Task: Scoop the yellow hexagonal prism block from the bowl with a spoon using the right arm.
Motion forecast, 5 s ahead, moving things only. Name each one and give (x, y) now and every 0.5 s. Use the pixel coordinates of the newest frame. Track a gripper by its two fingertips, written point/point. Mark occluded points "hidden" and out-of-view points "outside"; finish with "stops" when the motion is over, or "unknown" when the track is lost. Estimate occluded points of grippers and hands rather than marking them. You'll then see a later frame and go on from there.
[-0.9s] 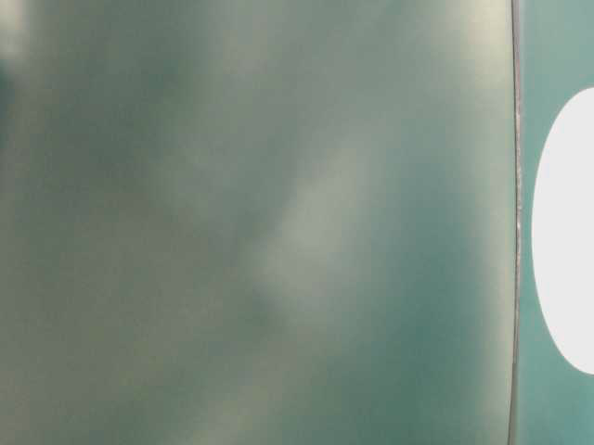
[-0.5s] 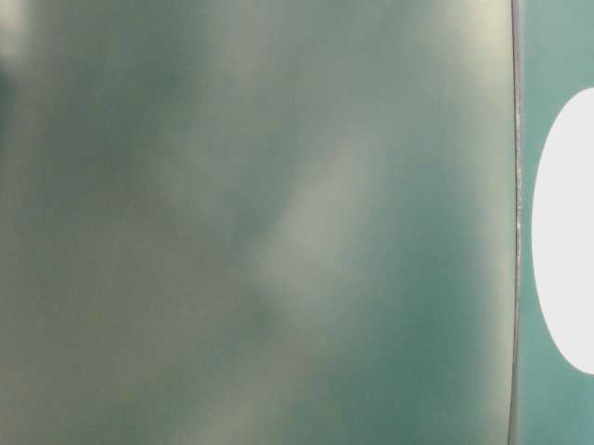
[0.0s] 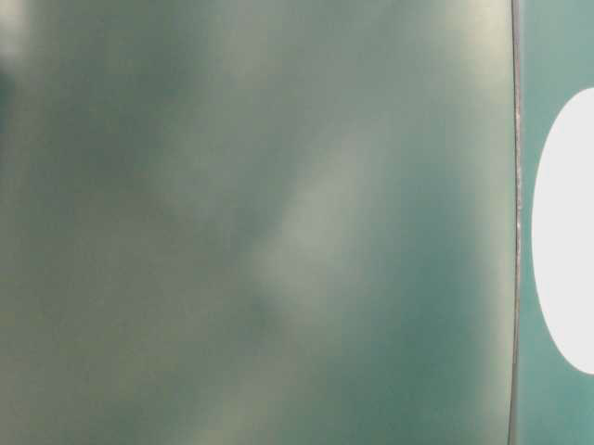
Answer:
red plastic spoon: hidden (575, 28) (525, 28) (497, 41) (486, 63) (485, 86) (520, 104) (544, 103) (568, 102) (574, 115) (581, 135)
robot's right gripper: outside outside outside outside (375, 4)/(387, 18) (418, 50)/(426, 64) (449, 84)/(451, 89) (482, 85)/(481, 91) (517, 92)/(511, 96) (527, 115)/(519, 118) (545, 135)/(536, 136)

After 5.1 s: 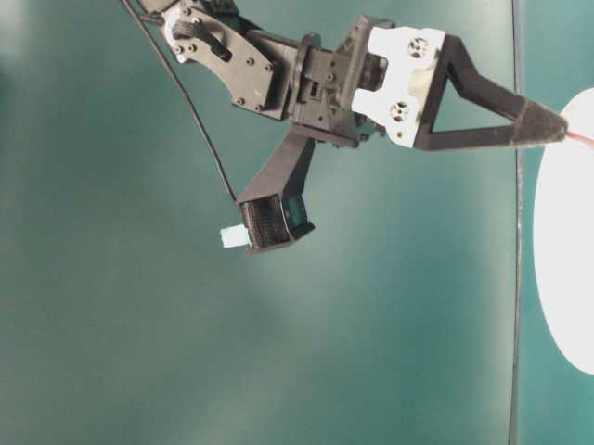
red plastic spoon: (582, 140) (583, 185) (585, 205) (587, 206) (588, 209) (579, 204) (531, 221) (476, 212) (420, 188) (387, 176) (385, 176)
yellow hexagonal block: hidden hidden hidden hidden (592, 268) hidden (512, 285) (471, 273) (411, 250) (376, 239) (375, 238)
white bowl: (572, 231) (571, 231) (570, 237) (569, 243) (571, 232) stops
robot's right gripper: (551, 143)/(540, 144) (554, 188)/(541, 184) (567, 209)/(550, 203) (576, 214)/(558, 207) (567, 204)/(550, 196) (562, 190)/(546, 182) (497, 182)/(490, 173) (429, 163)/(430, 158) (383, 129)/(390, 129) (344, 118)/(356, 120) (345, 118)/(356, 120)

